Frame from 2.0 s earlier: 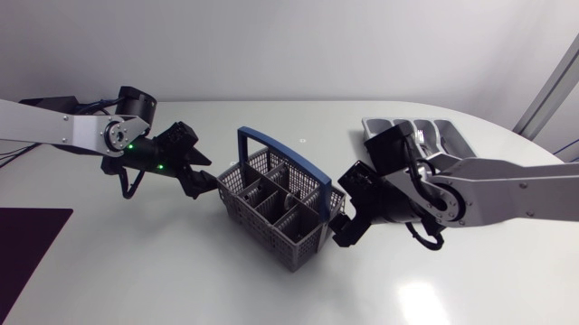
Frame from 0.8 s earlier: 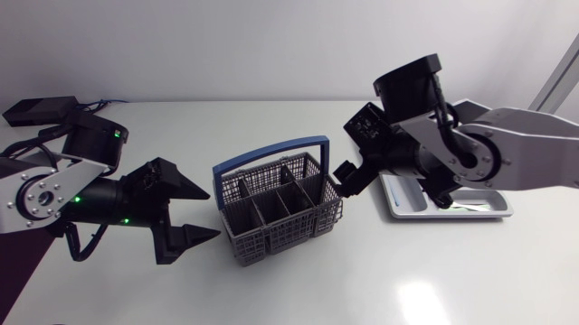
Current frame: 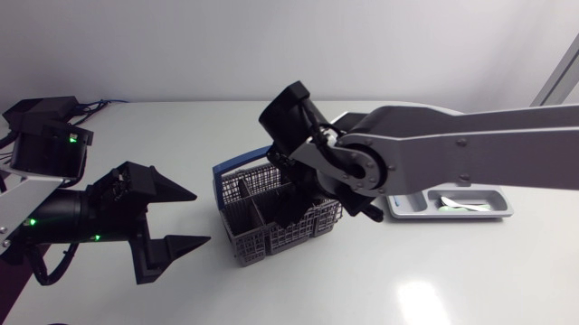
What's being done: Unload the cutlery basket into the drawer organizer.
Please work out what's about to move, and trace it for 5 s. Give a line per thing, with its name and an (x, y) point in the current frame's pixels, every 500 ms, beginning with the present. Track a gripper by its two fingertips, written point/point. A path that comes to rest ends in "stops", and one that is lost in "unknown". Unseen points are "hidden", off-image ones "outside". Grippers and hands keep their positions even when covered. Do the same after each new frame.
small metal spoon: hidden hidden hidden hidden hidden (323, 175) (328, 188) (327, 197) stops
robot's left gripper: (197, 197)/(210, 242) (210, 206)/(223, 254) (213, 207)/(226, 255) (214, 206)/(227, 254) (216, 207)/(229, 256) (243, 182)/(260, 235) (295, 187)/(314, 234) (318, 200)/(333, 234) (328, 212)/(333, 225) (329, 217)/(330, 218) (327, 213)/(327, 214)
robot's right gripper: (292, 199)/(316, 169) (294, 198)/(309, 179) (297, 189)/(302, 183) (293, 184)/(293, 183) (291, 177)/(291, 176) (319, 136)/(319, 135) (337, 150)/(337, 149) (339, 159)/(339, 159) (338, 159)/(338, 159) (337, 159)/(338, 159) (340, 158)/(343, 154)

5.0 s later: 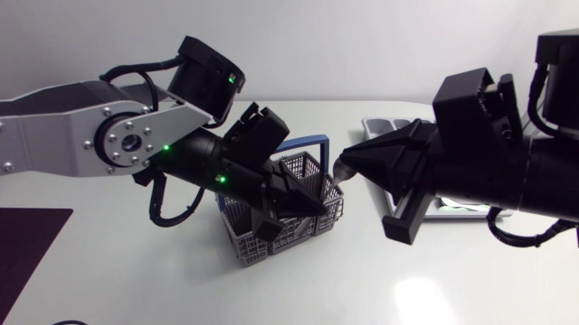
small metal spoon: (323, 197) (319, 173) (308, 134) (298, 120) (293, 116) (293, 116) (302, 113) (325, 105) (373, 123) (456, 179) (470, 191)
robot's left gripper: (327, 213)/(327, 214) (319, 193)/(319, 193) (311, 144)/(311, 144) (301, 132)/(301, 132) (297, 129)/(297, 129) (297, 129)/(297, 129) (298, 129)/(298, 129) (284, 132)/(306, 145) (203, 125)/(235, 149) (186, 145)/(218, 169) (183, 158)/(214, 184)
robot's right gripper: (340, 158)/(343, 154) (340, 153)/(365, 135) (317, 137)/(340, 128) (299, 115)/(319, 112) (288, 117)/(308, 113) (284, 119)/(296, 117) (284, 117)/(285, 117) (290, 113)/(290, 113) (380, 116)/(380, 116) (448, 181)/(448, 181) (461, 193)/(461, 193)

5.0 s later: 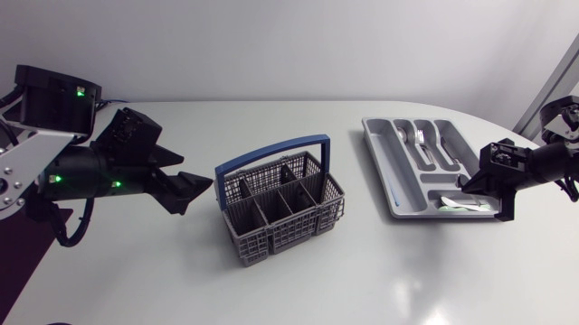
gray cutlery basket with blue handle: (280, 204) (280, 204) (280, 204) (280, 204) (277, 199) (275, 193) (273, 188) (279, 187) stops
small metal spoon: (470, 191) (465, 204) stops
robot's left gripper: (183, 158)/(214, 184) (181, 168)/(210, 194) (179, 176)/(208, 203) (189, 198)/(213, 228) (204, 213)/(225, 244) (197, 192)/(218, 218) (201, 178)/(222, 201) (214, 181)/(233, 205) (211, 179)/(231, 203) (208, 178)/(229, 202) (177, 160)/(204, 183)
robot's right gripper: (461, 193)/(461, 193) (462, 204)/(462, 201) (459, 182)/(463, 165) (388, 174)/(398, 160) (337, 194)/(348, 181) (329, 201)/(340, 187) (328, 204)/(340, 190) (338, 198)/(350, 185) (335, 199)/(347, 186) (334, 200)/(346, 187) (355, 193)/(381, 170)

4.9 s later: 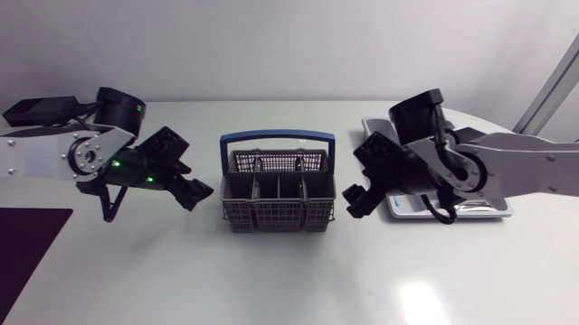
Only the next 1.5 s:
robot's left gripper: (191, 169)/(214, 192) (129, 146)/(164, 168) (96, 145)/(142, 167) (72, 165)/(124, 179)
robot's right gripper: (343, 197)/(366, 175) (422, 164)/(462, 144) (468, 165)/(522, 148) (469, 184)/(527, 174)

